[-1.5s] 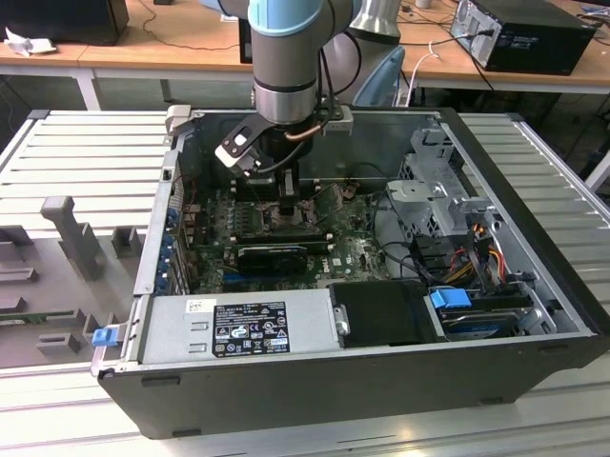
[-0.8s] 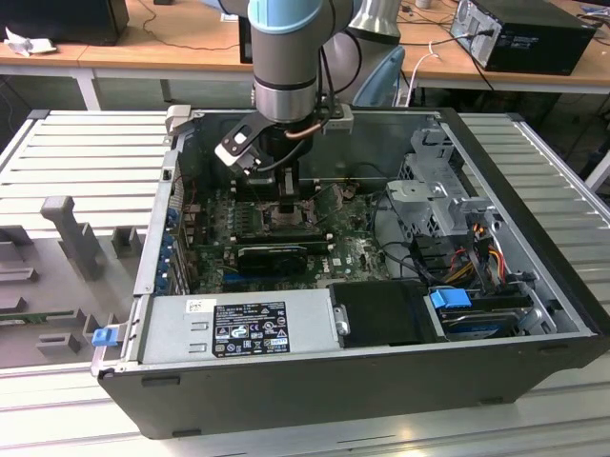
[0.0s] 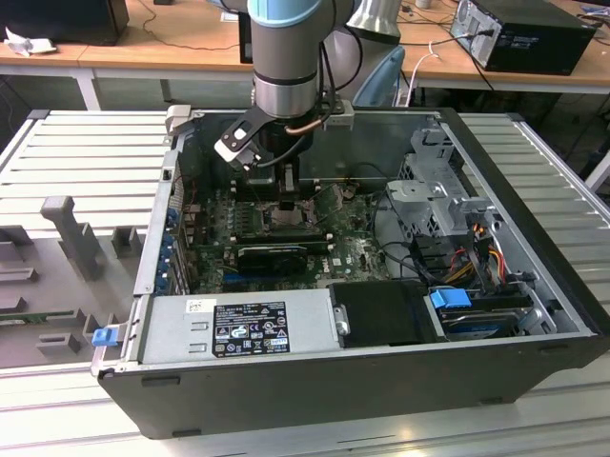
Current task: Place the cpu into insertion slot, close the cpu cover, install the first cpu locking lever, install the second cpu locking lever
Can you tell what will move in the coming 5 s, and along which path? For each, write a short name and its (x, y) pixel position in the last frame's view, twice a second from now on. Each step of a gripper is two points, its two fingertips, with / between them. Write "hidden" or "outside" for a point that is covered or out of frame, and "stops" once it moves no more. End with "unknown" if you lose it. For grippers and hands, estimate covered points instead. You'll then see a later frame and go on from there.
gripper: (287, 209)/(287, 209) (291, 209)/(291, 209) (294, 207)/(293, 207) (294, 205)/(294, 204) (294, 203)/(294, 202) (294, 197)/(294, 197) (295, 197)/(295, 196) (300, 197)/(300, 196) (304, 195)/(304, 195) (313, 190)/(313, 190) (319, 190)/(319, 190)

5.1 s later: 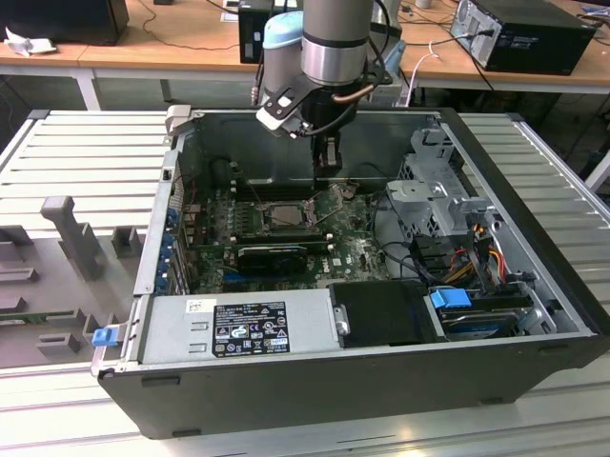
gripper: (320, 190)/(320, 190) (326, 190)/(326, 190) (335, 190)/(335, 190) (339, 191)/(338, 191) (343, 193)/(343, 192) (347, 193)/(347, 193) (351, 193)/(351, 193) (353, 194)/(353, 194) (352, 198)/(352, 198) (348, 198)/(347, 198) (340, 198)/(340, 198)

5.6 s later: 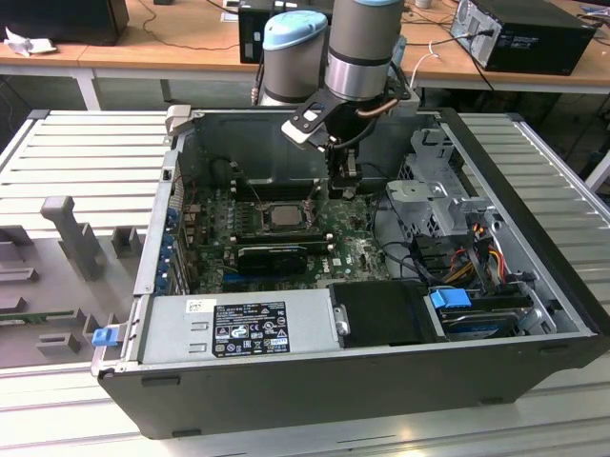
metal CPU socket cover: (317, 200) (315, 199) (311, 200) (304, 204) (298, 209) (291, 213) stops
gripper: (333, 198)/(333, 198) (330, 199)/(330, 198) (328, 199)/(328, 198) (326, 199)/(326, 198) (322, 199)/(322, 198) (318, 199)/(318, 199) (313, 199)/(313, 199) (309, 204)/(309, 203) (298, 205)/(298, 205) (292, 205)/(291, 205) (287, 205)/(287, 205)

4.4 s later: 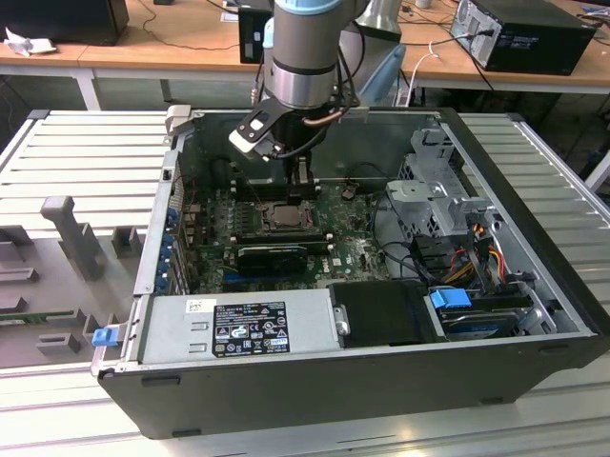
gripper: (293, 205)/(292, 205) (288, 205)/(288, 205) (285, 205)/(285, 205) (283, 204)/(283, 203) (283, 201)/(283, 200) (284, 197)/(284, 197) (284, 188)/(284, 188) stops

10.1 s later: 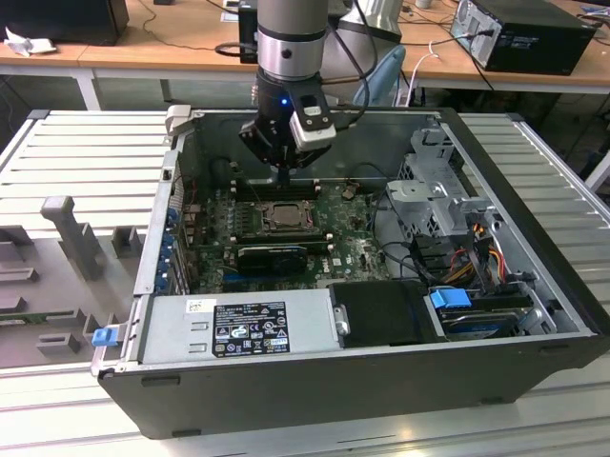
gripper: (284, 186)/(283, 186) (284, 186)/(283, 186) (280, 186)/(280, 186) (266, 188)/(265, 188) (256, 189)/(256, 189) (249, 189)/(249, 189) (243, 189)/(243, 189) (238, 189)/(238, 189) (238, 188)/(237, 188) stops

